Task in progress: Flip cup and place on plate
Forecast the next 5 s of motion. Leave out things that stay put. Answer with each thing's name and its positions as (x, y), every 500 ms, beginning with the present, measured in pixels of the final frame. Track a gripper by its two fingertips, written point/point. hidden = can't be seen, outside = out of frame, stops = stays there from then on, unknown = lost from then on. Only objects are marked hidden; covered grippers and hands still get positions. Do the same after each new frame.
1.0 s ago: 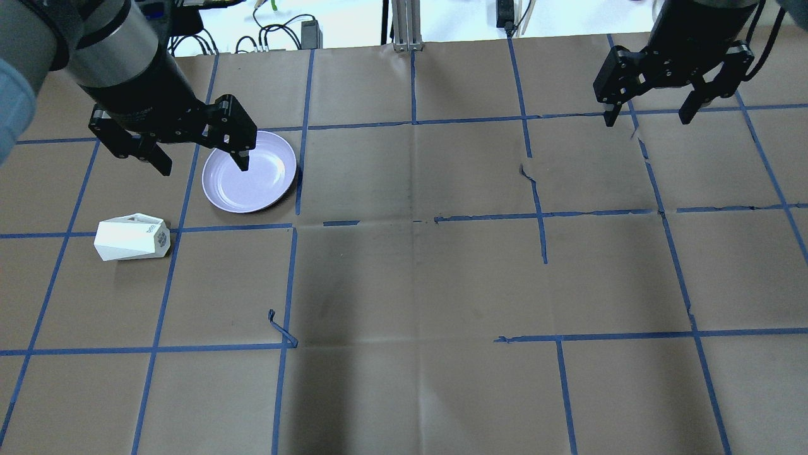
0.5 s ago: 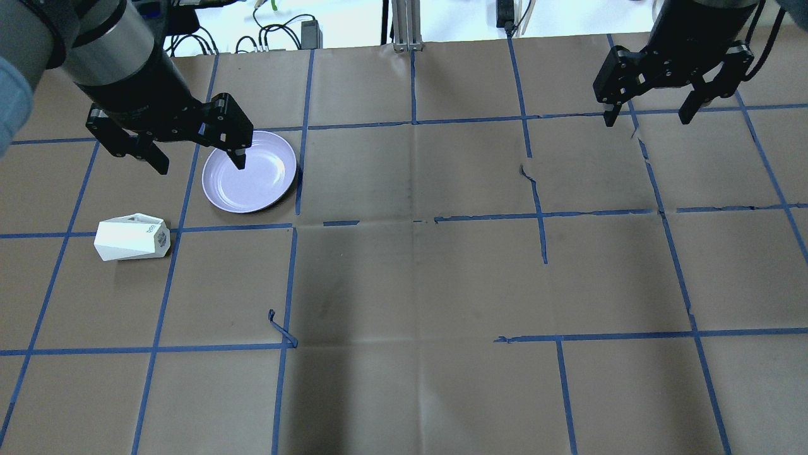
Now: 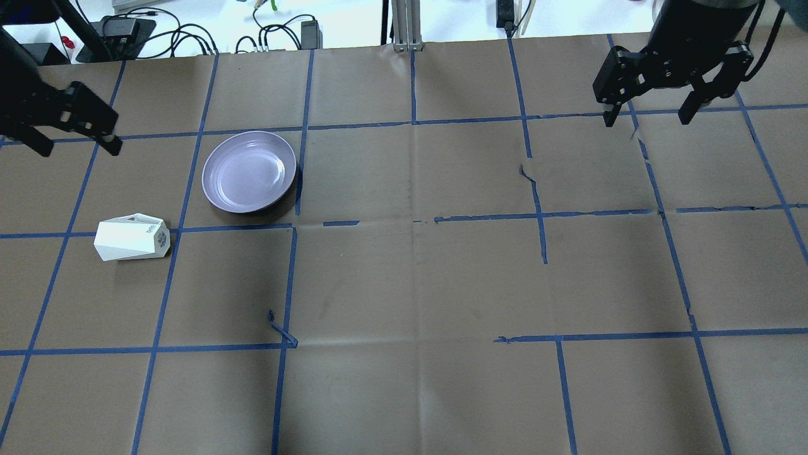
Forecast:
white faceted cup: (131, 238) (131, 238) (131, 238) (131, 238) (131, 238) (131, 238) (132, 237) (132, 235) (127, 221) (97, 190) (78, 180)
robot's left gripper: (56, 150)/(120, 149) outside outside (49, 202)/(60, 192) (102, 232)/(101, 223) (120, 245)/(107, 232) (123, 242)/(107, 229) (123, 235)/(120, 232) (120, 220)/(119, 220) (85, 186)/(84, 185) (67, 175)/(67, 174)

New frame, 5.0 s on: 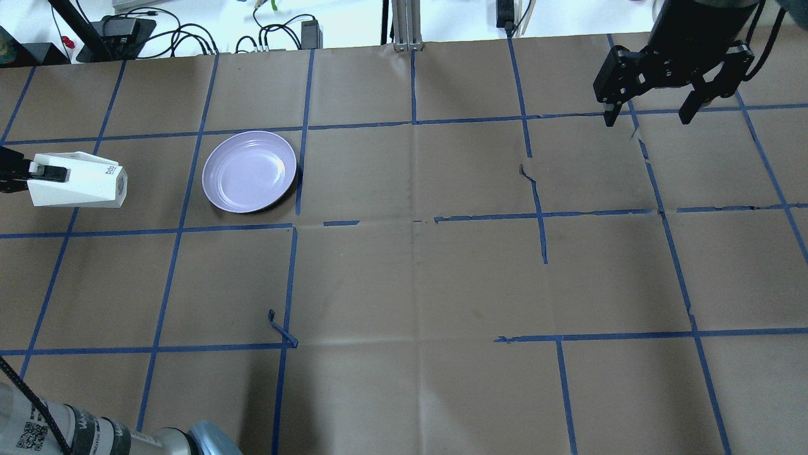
white faceted cup: (77, 181) (104, 164) (144, 141) (189, 145) (222, 158) (235, 170) stops
robot's left gripper: (67, 175)/(66, 174) (89, 170)/(90, 170) (159, 137)/(162, 137) (209, 137)/(211, 138) (240, 155)/(242, 155) (251, 168)/(253, 169) (249, 168)/(258, 170) (229, 145)/(265, 154) (197, 136)/(247, 144) (198, 151)/(258, 150) (202, 160)/(268, 160)

